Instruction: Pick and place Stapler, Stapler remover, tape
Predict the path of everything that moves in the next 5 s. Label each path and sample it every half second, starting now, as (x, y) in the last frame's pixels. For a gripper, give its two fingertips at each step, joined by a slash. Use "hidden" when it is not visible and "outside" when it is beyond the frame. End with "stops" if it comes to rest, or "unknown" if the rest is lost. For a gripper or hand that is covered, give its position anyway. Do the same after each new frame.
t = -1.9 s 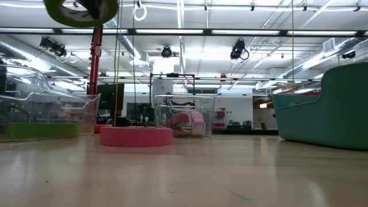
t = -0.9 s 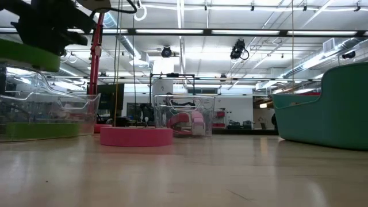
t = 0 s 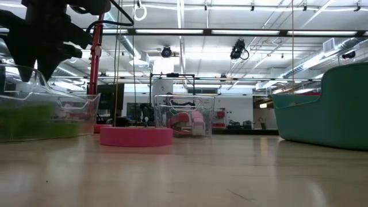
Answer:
pink tape roll: (136, 137) (136, 137) (136, 137) (136, 137) (136, 137) (136, 137) (136, 137) (135, 137) (131, 135) (140, 75) (125, 45)
robot's left gripper: (43, 82)/(28, 80) (66, 67)/(50, 62) (125, 36)/(112, 26) (134, 69)/(117, 63) (135, 110)/(115, 110) (139, 115)/(119, 116) (131, 139)/(112, 145) (128, 140)/(116, 143) (123, 136)/(116, 138) (132, 77)/(126, 75) (130, 44)/(124, 41)

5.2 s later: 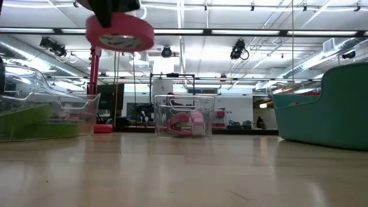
pink tape roll: (120, 33) (82, 5) (82, 0) (65, 21) (43, 46) (21, 66) (19, 74) (14, 100) (11, 106) stops
robot's left gripper: (112, 32)/(106, 27) (76, 1)/outside outside (61, 16)/(55, 12) (42, 48)/(34, 47) outside outside (5, 71)/outside (29, 57)/outside (89, 20)/(78, 16) (95, 22)/(93, 22)

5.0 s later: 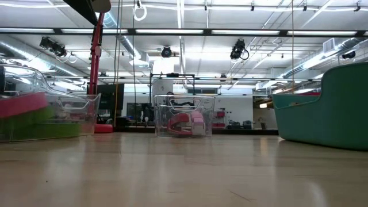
robot's left gripper: (95, 22)/(93, 22) (99, 18)/(99, 18) (142, 5)/(142, 5) (151, 32)/(151, 32) (137, 59)/(137, 59) (113, 71)/(113, 71) (102, 70)/(102, 70) (92, 72)/(92, 72) (87, 68)/(87, 68) (87, 55)/(87, 55) (86, 45)/(86, 45)

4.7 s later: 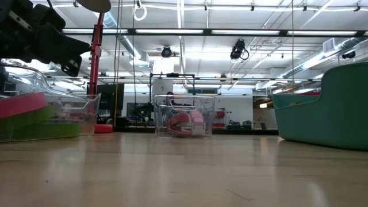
robot's left gripper: (87, 49)/(86, 49) (87, 46)/(87, 46) (88, 41)/(88, 41) stops
robot's right gripper: outside outside outside outside outside outside outside (279, 14)/(277, 16) (285, 34)/(283, 36) (291, 55)/(288, 56) (293, 58)/(290, 60)

